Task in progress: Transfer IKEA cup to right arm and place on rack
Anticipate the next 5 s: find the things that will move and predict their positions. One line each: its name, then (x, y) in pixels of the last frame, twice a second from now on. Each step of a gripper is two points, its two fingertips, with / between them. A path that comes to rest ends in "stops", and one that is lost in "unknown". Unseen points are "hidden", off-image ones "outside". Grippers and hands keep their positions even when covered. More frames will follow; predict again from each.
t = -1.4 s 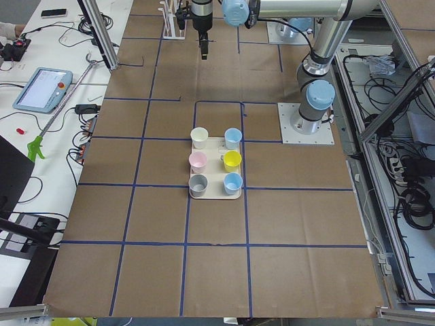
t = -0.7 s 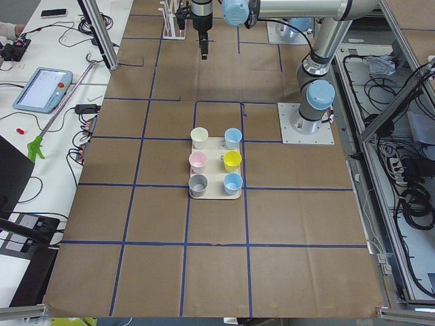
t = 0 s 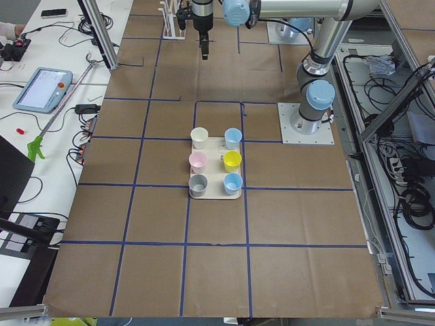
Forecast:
cream white cup: (199, 138) (199, 138) (199, 138) (199, 138) (199, 138) (199, 138) (199, 138) (199, 138) (198, 138) (196, 137) (191, 110)
robot's left gripper: (205, 60)/(204, 46) (206, 68)/(205, 54) (214, 91)/(214, 75) (210, 107)/(211, 91) (204, 117)/(206, 101) (200, 131)/(202, 116) (201, 138)/(203, 123) (202, 138)/(204, 124) (202, 137)/(203, 130) (197, 131)/(197, 131) (191, 102)/(191, 102)
robot's right gripper: outside outside outside outside outside (202, 4)/(202, 1) (198, 1)/(200, 4) outside/(201, 5) outside/(203, 7) outside/(206, 7) outside/(207, 8)

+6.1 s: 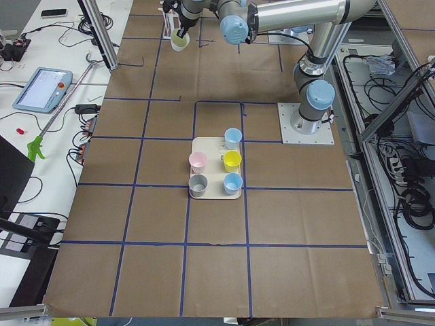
cream white cup: (179, 40) (185, 36) (190, 31) (196, 26) stops
robot's left gripper: (183, 34)/(184, 34) (194, 24)/(194, 23) (204, 25)/(204, 25) stops
robot's right gripper: outside/(207, 7) outside/(208, 8) outside/(208, 9) (203, 2)/(210, 15) (207, 6)/(215, 20) (201, 9)/(211, 23) (194, 14)/(205, 27) (192, 17)/(203, 30) (190, 18)/(202, 31) (191, 21)/(203, 33) (192, 23)/(201, 33)

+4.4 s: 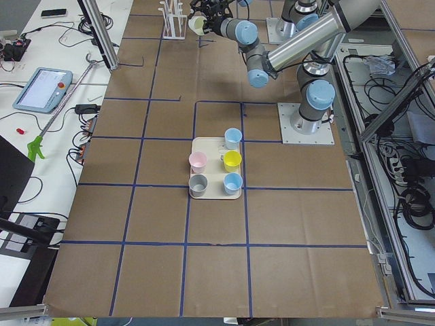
robot's left gripper: (205, 23)/(206, 22) (205, 23)/(206, 22) (205, 23)/(205, 22) (202, 24)/(208, 20) (198, 28)/(211, 18) (189, 37)/(203, 24) (176, 53)/(186, 37) (185, 66)/(186, 50) (208, 60)/(207, 47) (212, 59)/(210, 45) (219, 66)/(217, 52)
robot's right gripper: (191, 21)/(203, 33) (191, 23)/(201, 33) (192, 24)/(201, 33) (191, 23)/(200, 33) (191, 22)/(199, 32) (187, 19)/(196, 29) (174, 7)/(182, 17) outside/(168, 4) outside outside outside

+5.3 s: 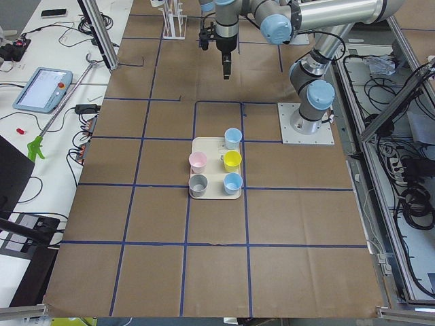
cream white cup: (157, 0) (159, 7) (162, 15) stops
light blue cup: (232, 139) (232, 139) (232, 139) (232, 139) (232, 139) (233, 139) (234, 140) (222, 125) (210, 109) (193, 78) (178, 47)
robot's left gripper: (227, 80)/(226, 65) (237, 102)/(237, 85) (236, 118)/(236, 102) (234, 130)/(234, 115) (233, 139)/(233, 123) (235, 140)/(235, 128) (235, 135)/(235, 133) (227, 129)/(227, 129) (213, 103)/(213, 103) (194, 72)/(194, 72) (180, 40)/(181, 40)
robot's right gripper: outside (156, 4)/outside (158, 7)/outside (157, 4)/outside outside outside outside outside outside/(188, 3) outside/(192, 5) outside/(192, 6)

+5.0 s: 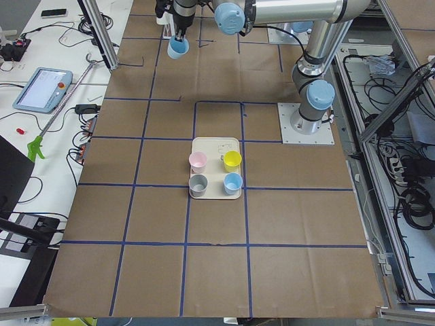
light blue cup: (177, 48) (182, 39) (186, 30) (190, 21) (194, 20) stops
robot's left gripper: (181, 41)/(181, 41) (175, 22)/(176, 22) (184, 22)/(185, 21) (197, 17)/(198, 17) (202, 16)/(203, 16) stops
robot's right gripper: outside/(192, 6) outside/(192, 6) outside/(192, 6) outside/(193, 6) outside/(195, 14) (189, 5)/(198, 19) (189, 7)/(198, 21) (187, 9)/(196, 23) (186, 12)/(195, 26) (186, 13)/(196, 27) (187, 16)/(194, 26)

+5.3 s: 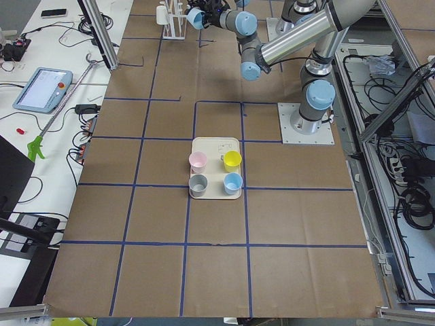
robot's left gripper: (203, 15)/(203, 14) (201, 16)/(204, 13) (197, 22)/(208, 8) (191, 29)/(202, 13) (184, 40)/(192, 23) (180, 61)/(181, 44) (201, 64)/(199, 50) (211, 61)/(210, 47) stops
robot's right gripper: (187, 16)/(193, 25) (187, 16)/(194, 25) (188, 16)/(194, 26) (187, 16)/(193, 25) (179, 9)/(185, 19) outside/(175, 5) outside outside outside outside outside

